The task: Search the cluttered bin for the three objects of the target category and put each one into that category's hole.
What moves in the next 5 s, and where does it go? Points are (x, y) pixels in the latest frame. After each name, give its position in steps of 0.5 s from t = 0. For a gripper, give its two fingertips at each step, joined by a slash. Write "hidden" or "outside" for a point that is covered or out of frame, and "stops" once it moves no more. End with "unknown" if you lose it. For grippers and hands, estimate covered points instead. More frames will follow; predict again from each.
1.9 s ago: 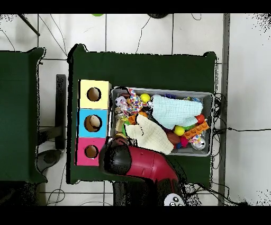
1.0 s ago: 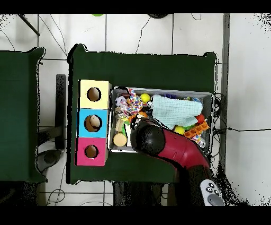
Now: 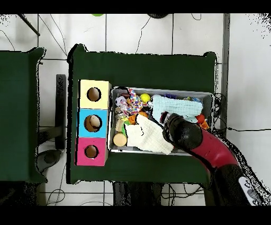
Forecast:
light blue cloth: (174, 111) (174, 111) (174, 111) (174, 111) (174, 112) (173, 112) (170, 112) (167, 113) (165, 114) (163, 114) (162, 115)
gripper: (168, 115)/(175, 118) (178, 105)/(185, 108) (190, 98)/(197, 102) (198, 99)/(205, 102) (193, 105)/(200, 108) (192, 104)/(199, 106) (187, 105)/(194, 107) (185, 106)/(192, 108) (183, 109)/(190, 110) (181, 112)/(186, 113) (179, 117)/(179, 117)

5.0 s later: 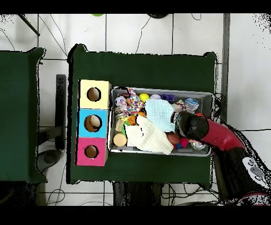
light blue cloth: (162, 115) (160, 116) (155, 113) (148, 110) (143, 110) (131, 112) (120, 114) (119, 115) (120, 115) (120, 115) (122, 117)
cream cloth: (149, 136) (148, 137) (146, 136) (143, 134) (140, 134) (137, 132) (135, 130) (134, 130) (135, 131) (135, 131) (138, 132)
polka-dot cloth: (133, 104) (133, 104) (130, 103) (127, 101) (125, 100) (125, 100) (125, 101) (126, 101) (126, 101) (129, 100) (137, 98)
gripper: (179, 117)/(179, 117) (170, 123)/(170, 123) (156, 119)/(156, 119) (145, 116)/(145, 116) (139, 111)/(139, 111) (124, 113)/(124, 113) (109, 116)/(109, 116) (111, 116)/(111, 116) (115, 114)/(115, 114) (120, 111)/(120, 111) (134, 106)/(134, 106)

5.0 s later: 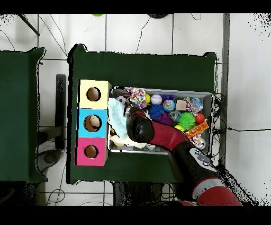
polka-dot cloth: (137, 98) (145, 97) (148, 97) (149, 97) stops
gripper: (134, 106)/(134, 106) (133, 103)/(141, 104) (132, 106)/(140, 107) (139, 108)/(147, 109) (160, 101)/(168, 103) (168, 98)/(176, 100) (177, 95)/(185, 97) (178, 96)/(186, 98) (177, 97)/(185, 99) (177, 96)/(185, 99) (174, 99)/(182, 101)

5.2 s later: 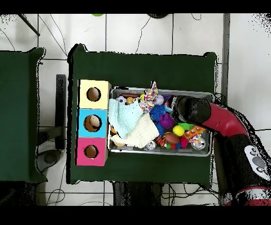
gripper: (174, 100)/(181, 102) (173, 103)/(181, 105) (176, 106)/(184, 108) (180, 111)/(188, 112) (182, 116)/(189, 118) (181, 118)/(188, 120) (179, 118)/(187, 120) (180, 115)/(188, 117) (180, 110)/(188, 112) (172, 112)/(180, 113) (173, 113)/(180, 114)

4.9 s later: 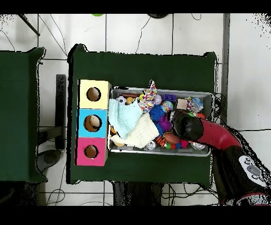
gripper: (173, 113)/(180, 114) (169, 115)/(177, 116) (166, 114)/(174, 114) (167, 115)/(175, 116) (171, 117)/(171, 117) (172, 118)/(172, 118) (175, 117)/(175, 117) (181, 112)/(181, 112) (184, 111)/(184, 111) (179, 112)/(188, 114) (180, 108)/(189, 109)

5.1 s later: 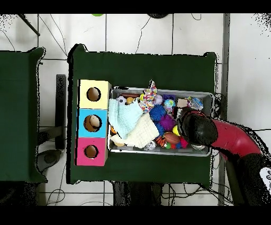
gripper: (178, 107)/(187, 108) (171, 104)/(180, 104) (158, 106)/(166, 107) (160, 109)/(168, 112) (174, 112)/(181, 116) (178, 110)/(184, 116) (177, 109)/(183, 115) (177, 112)/(181, 119) (179, 117)/(182, 124) (181, 119)/(184, 127) (185, 119)/(188, 126)

